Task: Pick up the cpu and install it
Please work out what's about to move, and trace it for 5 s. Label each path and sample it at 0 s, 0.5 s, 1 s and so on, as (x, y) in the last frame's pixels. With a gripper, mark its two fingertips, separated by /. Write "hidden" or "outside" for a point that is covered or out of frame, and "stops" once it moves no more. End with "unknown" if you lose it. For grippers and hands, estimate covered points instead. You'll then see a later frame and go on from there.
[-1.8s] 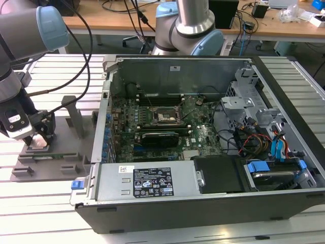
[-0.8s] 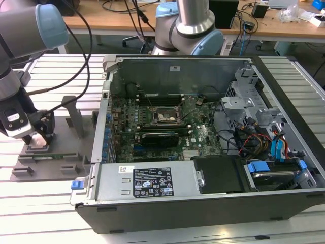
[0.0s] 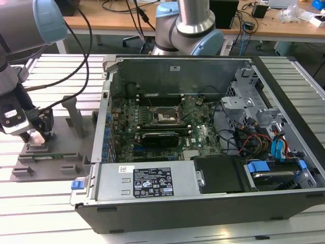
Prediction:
silver square CPU: (36, 139) (35, 138) (35, 137) (34, 136) (33, 134) (31, 132) (30, 129) (28, 127) (27, 125) (26, 123) (24, 121)
gripper: (47, 141)/(29, 142) (47, 140)/(28, 141) (46, 139)/(28, 140) (46, 138)/(27, 139) (45, 136)/(26, 137) (43, 134)/(24, 135) (42, 132)/(23, 133) (40, 129)/(21, 130) (39, 127)/(19, 128) (38, 125)/(18, 127) (37, 123)/(17, 124)

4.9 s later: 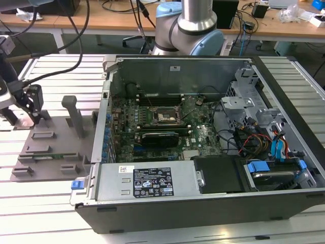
silver square CPU: (24, 122) (22, 119) (19, 115) (17, 111) (14, 108) (11, 103) (7, 97) (4, 90) (6, 86) (15, 86) (24, 86)
gripper: (38, 124)/(17, 125) (36, 121)/(15, 122) (34, 117)/(13, 118) (32, 114)/(10, 115) (30, 111)/(8, 112) (27, 105)/(4, 106) (24, 100)/(0, 101) (20, 95)/outside (24, 88)/outside (32, 88)/(7, 89) (40, 88)/(16, 89)

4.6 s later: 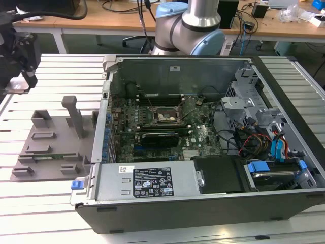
silver square CPU: (17, 86) (25, 86) (33, 86) (41, 86) (49, 85) (60, 85) (68, 85) (77, 85) (87, 85) (97, 85) (110, 85)
gripper: (33, 88)/(9, 89) (42, 88)/(18, 89) (49, 88)/(25, 89) (57, 88)/(34, 89) (65, 88)/(42, 89) (74, 88)/(51, 89) (82, 88)/(60, 89) (92, 88)/(69, 89) (100, 88)/(78, 89) (111, 88)/(89, 89) (122, 88)/(100, 88)

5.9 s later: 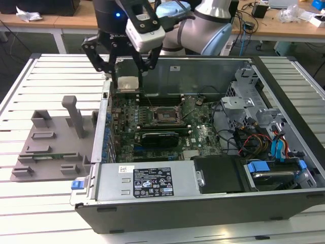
silver square CPU: (128, 84) (138, 84) (149, 84) (155, 83) (160, 82) (166, 81) (170, 81) (173, 82) (176, 83) (178, 83) (180, 83)
gripper: (139, 87)/(118, 88) (149, 87)/(128, 88) (156, 88)/(136, 88) (165, 86)/(146, 86) (169, 85)/(150, 85) (174, 83)/(155, 84) (178, 84)/(160, 84) (181, 84)/(163, 85) (184, 85)/(166, 85) (186, 85)/(168, 86) (188, 85)/(171, 86)

